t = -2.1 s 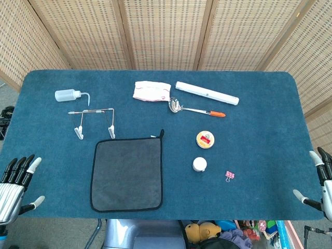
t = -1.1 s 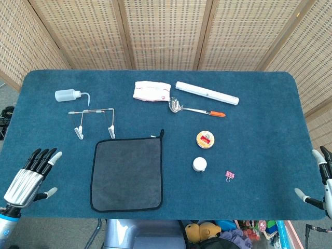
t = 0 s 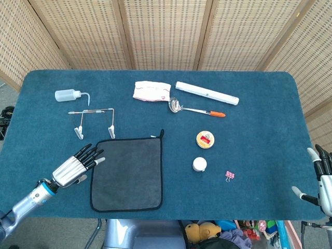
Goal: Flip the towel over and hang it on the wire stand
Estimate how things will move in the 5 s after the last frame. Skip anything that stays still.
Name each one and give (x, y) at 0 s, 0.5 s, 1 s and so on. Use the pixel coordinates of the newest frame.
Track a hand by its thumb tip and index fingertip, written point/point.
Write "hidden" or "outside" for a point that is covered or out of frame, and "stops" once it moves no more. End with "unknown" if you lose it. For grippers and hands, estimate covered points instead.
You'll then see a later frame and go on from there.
gray and blue towel: (128, 175) (128, 175) (128, 175) (128, 175) (128, 175) (128, 175) (129, 175) (136, 174) (142, 173) (145, 173) (146, 173)
left robot hand: (86, 176)/(104, 159) (88, 175)/(105, 159) (91, 175)/(108, 160) (94, 175)/(107, 164) (97, 172)/(103, 167) (99, 171)/(102, 168) (104, 170)/(108, 167) (122, 166)/(125, 164) (145, 165)/(149, 163) (158, 166)/(165, 162) (161, 166)/(174, 158)
right robot hand: (293, 187)/(308, 149) (293, 187)/(309, 148) (293, 187)/(309, 148) (294, 187)/(310, 148) (294, 187)/(310, 149) (294, 187)/(311, 149) (294, 188)/(311, 149) (296, 187)/(314, 148) (297, 186)/(316, 147) stops

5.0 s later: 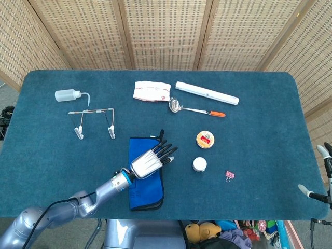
left robot hand: (162, 166)/(173, 158) (154, 164)/(175, 146) (139, 152)/(155, 130) (127, 145)/(136, 123) (131, 147)/(138, 127) (134, 147)/(139, 130) (134, 148)/(139, 132) (134, 148)/(140, 135) (134, 148)/(138, 139) (133, 148)/(135, 147) (133, 148)/(134, 147)

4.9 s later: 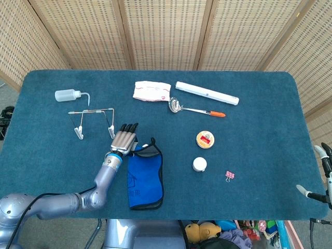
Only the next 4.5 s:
gray and blue towel: (145, 176) (145, 171) (141, 148) (122, 123) (99, 106) (72, 104) (70, 113) (73, 122) (79, 126) (85, 123)
left robot hand: (133, 148)/(134, 147) (133, 144)/(134, 143) (128, 128)/(128, 125) (109, 111)/(109, 108) (86, 100)/(85, 96) (54, 99)/(52, 94) (48, 109)/(46, 104) (49, 128)/(48, 123) (59, 141)/(57, 130) (64, 151)/(61, 113)
right robot hand: (297, 186)/(315, 146) (298, 186)/(316, 147) (298, 186)/(317, 147) (298, 186)/(316, 147) (296, 187)/(314, 148) (294, 188)/(311, 148) (293, 189)/(309, 149) (294, 190)/(310, 150) (294, 192)/(310, 152) (293, 193)/(309, 153)

